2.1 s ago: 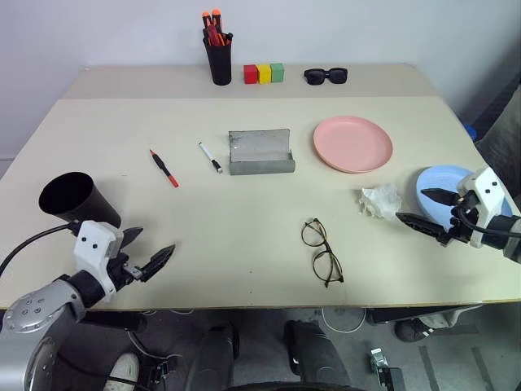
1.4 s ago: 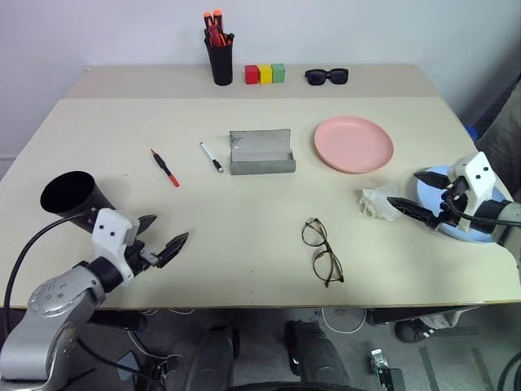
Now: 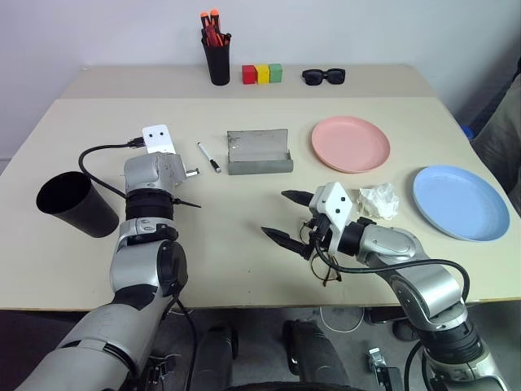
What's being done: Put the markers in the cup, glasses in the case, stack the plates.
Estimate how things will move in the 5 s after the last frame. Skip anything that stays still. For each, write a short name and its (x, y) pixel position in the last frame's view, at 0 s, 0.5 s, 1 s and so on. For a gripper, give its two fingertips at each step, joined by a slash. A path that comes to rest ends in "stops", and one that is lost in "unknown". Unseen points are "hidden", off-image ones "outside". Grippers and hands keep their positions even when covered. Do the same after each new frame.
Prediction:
red and black marker: hidden (112, 57) (11, 81) (10, 142) (40, 170) (90, 194) hidden (90, 194) stops
white marker with black cap: (211, 157) (211, 157) (211, 157) (211, 157) (211, 157) (211, 157) (211, 157) hidden hidden (147, 64) (71, 72)
left gripper: (155, 167)/(172, 165) (126, 93)/(133, 92) (19, 102)/(25, 100) (20, 160)/(27, 158) (26, 181)/(46, 172) (29, 188)/(70, 169) (55, 99)/(106, 93) (189, 160)/(220, 158) (177, 133)/(197, 130) (159, 93)/(169, 91) (75, 86)/(82, 84)
right gripper: (260, 228)/(281, 192) (250, 206)/(271, 172) (222, 198)/(239, 162) (215, 212)/(229, 173) (214, 213)/(229, 174) (215, 213)/(230, 174) (222, 198)/(238, 166) (256, 188)/(276, 158) (265, 198)/(286, 169) (268, 201)/(290, 172) (254, 201)/(275, 170)

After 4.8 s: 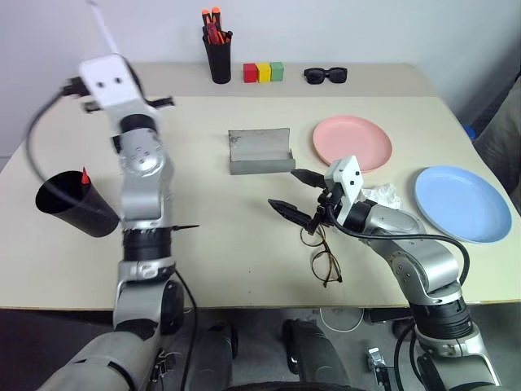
white marker with black cap: (108, 39) (15, 121) (48, 152) (81, 182) (94, 194) stops
gray glasses case: (261, 152) (261, 152) (261, 152) (261, 152) (261, 152) (261, 152) (259, 154) (254, 166) (254, 197) (253, 205) (253, 205)
left gripper: (115, 56)/(121, 55) (15, 131)/(24, 128) (11, 154)/(38, 145) (6, 176)/(51, 161) (97, 155)/(147, 149) (212, 138)/(244, 152) (255, 156)/(265, 167) (251, 183)/(253, 187) (246, 213)/(249, 219) (248, 208)/(250, 224) (243, 213)/(246, 230)
right gripper: (268, 200)/(290, 171) (234, 201)/(252, 168) (231, 205)/(248, 172) (228, 209)/(245, 175) (244, 203)/(262, 170) (293, 208)/(316, 178) (325, 217)/(352, 189) (327, 220)/(355, 193) (320, 229)/(344, 202) (318, 240)/(341, 221) (317, 235)/(334, 221)

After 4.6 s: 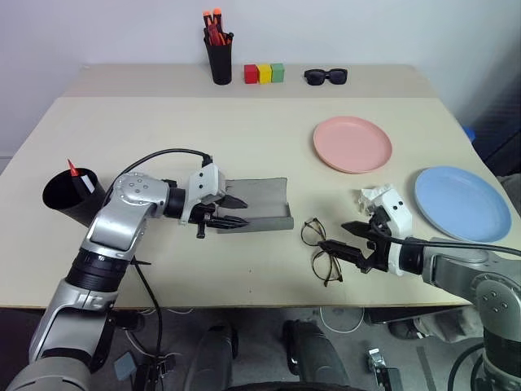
gray glasses case: (253, 205) (253, 205) (253, 205) (253, 205) (253, 205) (253, 205) (253, 205) (251, 211) (239, 235) (232, 250) (231, 252)
thin-framed eyeglasses: (322, 252) (320, 239) (317, 227) (290, 201) (260, 209) (255, 213) (253, 213) (253, 215) (242, 236) hidden hidden
left gripper: (248, 205)/(250, 223) (241, 215)/(245, 232) (234, 225)/(239, 241) (212, 225)/(221, 239) (192, 225)/(204, 236) (199, 195)/(204, 199) (241, 152)/(244, 155) (253, 172)/(256, 175) (244, 205)/(246, 209) (236, 227)/(239, 230) (253, 212)/(255, 215)
right gripper: (317, 243)/(341, 225) (317, 233)/(332, 220) (316, 223)/(323, 216) (289, 200)/(291, 195) (259, 208)/(261, 204) (256, 208)/(261, 185) (283, 215)/(295, 185) (304, 213)/(323, 186) (306, 213)/(326, 187) (319, 198)/(339, 176) (332, 174)/(347, 160)

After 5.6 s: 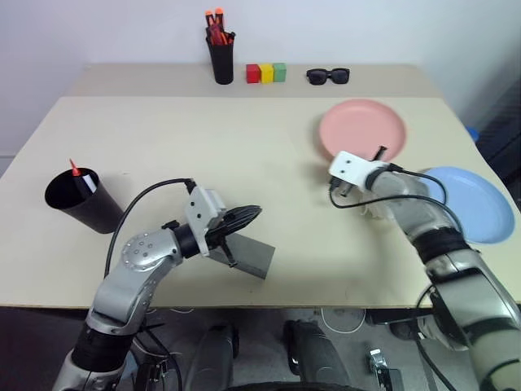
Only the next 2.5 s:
pink plate: (362, 133) (420, 162) (466, 203) stops
crumpled white tissue: (380, 201) (380, 201) (380, 201) (387, 198) (424, 190) (457, 204)
left gripper: (260, 206)/(262, 209) (284, 210)/(286, 214) (301, 213)/(303, 218) (301, 205)/(303, 209) (293, 199)/(295, 202) (252, 182)/(254, 186)
right gripper: (346, 165)/(351, 159) (380, 179)/(399, 171) (398, 198)/(434, 187) (372, 210)/(396, 189) (418, 193)/(427, 186) (428, 186)/(465, 174)

